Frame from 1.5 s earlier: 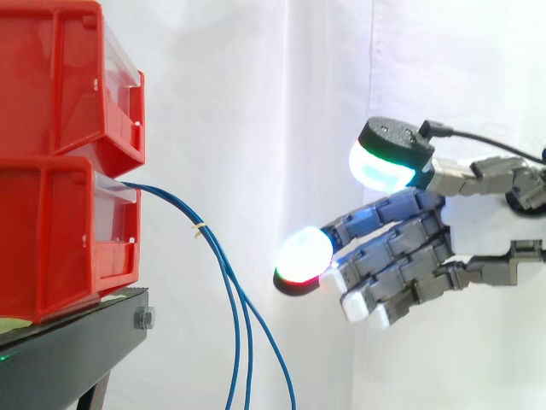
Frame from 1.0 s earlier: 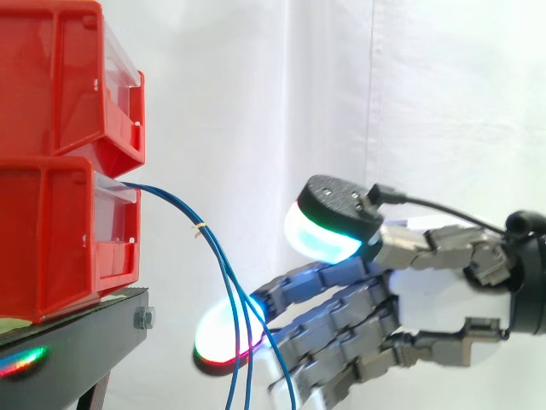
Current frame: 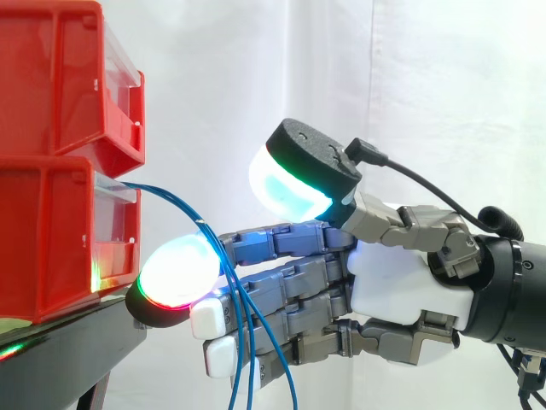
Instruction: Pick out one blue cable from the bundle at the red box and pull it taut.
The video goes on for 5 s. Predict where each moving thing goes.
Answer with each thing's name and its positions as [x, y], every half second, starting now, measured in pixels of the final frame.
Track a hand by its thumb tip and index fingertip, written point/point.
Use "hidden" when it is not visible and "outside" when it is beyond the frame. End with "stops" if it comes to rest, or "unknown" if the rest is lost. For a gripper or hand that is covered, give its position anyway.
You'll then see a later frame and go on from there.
blue cable: [235, 275] [243, 273] [251, 270] [260, 268] [269, 264] [278, 261] [275, 263] [270, 263] [271, 261] [282, 256] [288, 245]
blue cable with yellow tape: [230, 267] [238, 264] [246, 261] [254, 258] [263, 256] [273, 253] [270, 256] [266, 258] [266, 256] [274, 250] [277, 244]
blue cable: [225, 267] [233, 264] [242, 261] [250, 258] [260, 255] [270, 252] [267, 255] [264, 257] [264, 255] [270, 249] [273, 244]
five-fingered robot hand: [267, 183]/[169, 275] [271, 186]/[179, 271] [275, 190]/[190, 267] [279, 191]/[200, 264] [282, 188]/[213, 263] [285, 184]/[225, 261] [286, 206]/[234, 277] [284, 230]/[242, 294] [285, 228]/[244, 290] [273, 214]/[239, 264] [264, 208]/[235, 248]

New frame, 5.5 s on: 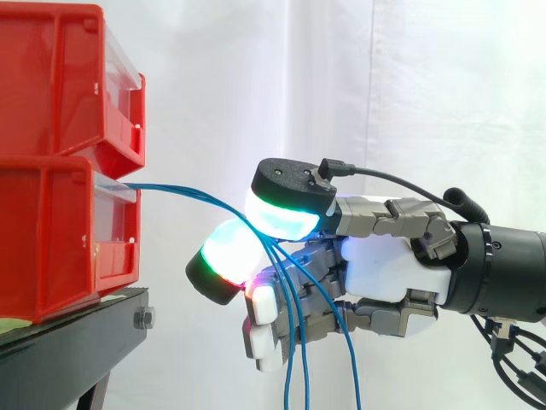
blue cable: [282, 249] [282, 255] [298, 254] [303, 249] [312, 240] [319, 237] [318, 236] [340, 226] [320, 213] [318, 213] [313, 218]
blue cable with yellow tape: [270, 248] [271, 250] [286, 247] [295, 248] [302, 239] [307, 230] [306, 228] [320, 220] [314, 218] [313, 217] [307, 216]
blue cable: [265, 246] [266, 249] [282, 244] [274, 243] [279, 235] [293, 229] [296, 226] [303, 220] [272, 228] [268, 230] [267, 230]
five-fingered robot hand: [262, 213]/[229, 253] [269, 225]/[234, 263] [294, 231]/[257, 267] [297, 221]/[255, 266] [289, 201]/[257, 255] [288, 196]/[266, 246] [297, 199]/[269, 243] [327, 220]/[282, 236] [306, 171]/[281, 235] [298, 172]/[282, 237] [297, 177]/[283, 240]

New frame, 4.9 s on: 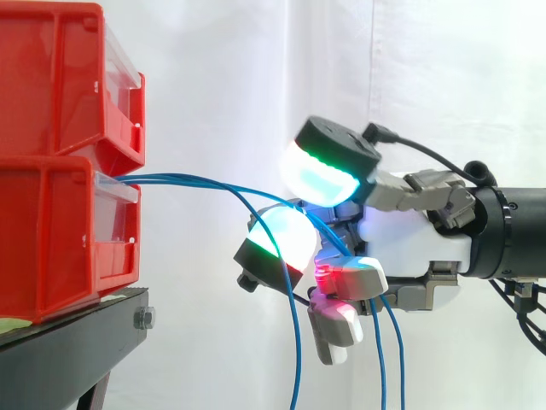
blue cable: [313, 218] [315, 220] [312, 223] [311, 229] [319, 234] [329, 239] [336, 237] [336, 230] [333, 213] [322, 216] [309, 218]
blue cable with yellow tape: [307, 215] [309, 217] [307, 220] [304, 225] [309, 229] [318, 234] [329, 233] [332, 230] [326, 220] [320, 218] [305, 215]
blue cable: [267, 230] [266, 231] [260, 231] [257, 233] [257, 233] [257, 232] stops
five-fingered robot hand: [300, 175]/[283, 240] [282, 184]/[282, 241] [282, 188]/[282, 245] [293, 196]/[275, 247] [306, 203]/[275, 244] [318, 210]/[278, 243] [323, 206]/[286, 241] [321, 198]/[290, 239] [305, 171]/[288, 238] [307, 191]/[288, 238] [319, 220]/[280, 239]

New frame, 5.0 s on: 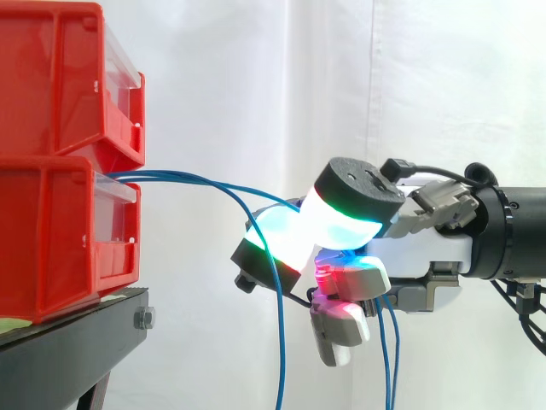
blue cable: [309, 218] [314, 219] [319, 221] [323, 225] [326, 226] [318, 216] [311, 217] [323, 226] [333, 229] [338, 230] [338, 233]
blue cable with yellow tape: [305, 215] [310, 218] [314, 221] [318, 223] [318, 229] [303, 222] [260, 237] stops
blue cable: [257, 228] [256, 229] [255, 229] [254, 229] [251, 230] [249, 226] [244, 229] [241, 232] stops
five-fingered robot hand: [319, 220]/[280, 239] [309, 206]/[278, 239] [298, 192]/[277, 239] [309, 197]/[276, 237] [321, 208]/[279, 236] [322, 214]/[281, 234] [330, 232]/[276, 234] [307, 181]/[273, 235] [295, 182]/[277, 236] [295, 184]/[279, 237] [300, 168]/[274, 237]

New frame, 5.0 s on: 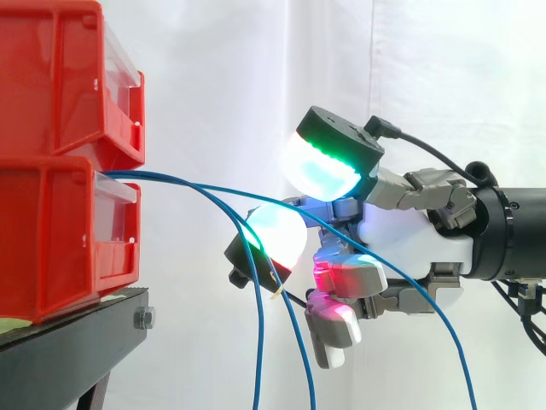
blue cable: [338, 233] [341, 238] [340, 243] [332, 218] [333, 202] [343, 204] [356, 208] [356, 208] [345, 203] [344, 202] [345, 211]
blue cable with yellow tape: [258, 240] [258, 240] [258, 240] [250, 236] [245, 234] stops
blue cable: [241, 232] [241, 232] [241, 232] [231, 243] [228, 248] stops
five-fingered robot hand: [300, 168]/[274, 237] [302, 186]/[274, 237] [302, 196]/[277, 240] [308, 177]/[282, 222] [316, 165]/[289, 210] [327, 168]/[301, 214] [328, 169]/[302, 215] [326, 168]/[300, 215] [325, 168]/[298, 214] [324, 167]/[297, 214] [333, 180]/[306, 227]

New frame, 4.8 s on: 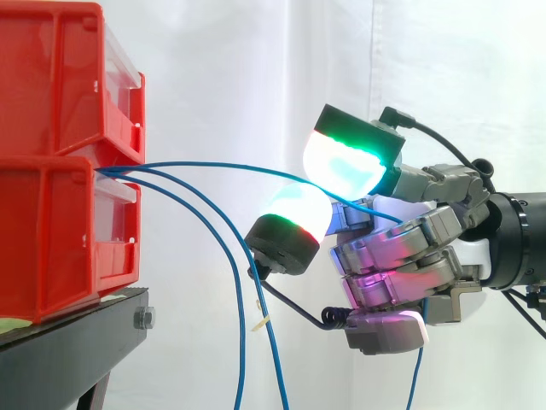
blue cable: [345, 202] [345, 223] [360, 215] [382, 192] [401, 173] [411, 166] stops
blue cable with yellow tape: [241, 236] [242, 232] [250, 223] [256, 217] [253, 217] [248, 224] stops
blue cable: [225, 248] [224, 245] [234, 240] [246, 231] [251, 223] [245, 222] stops
five-fingered robot hand: [323, 167]/[296, 214] [347, 199]/[320, 246] [381, 197]/[358, 246] [409, 176]/[385, 225] [417, 156]/[391, 202] [408, 142]/[383, 186] stops

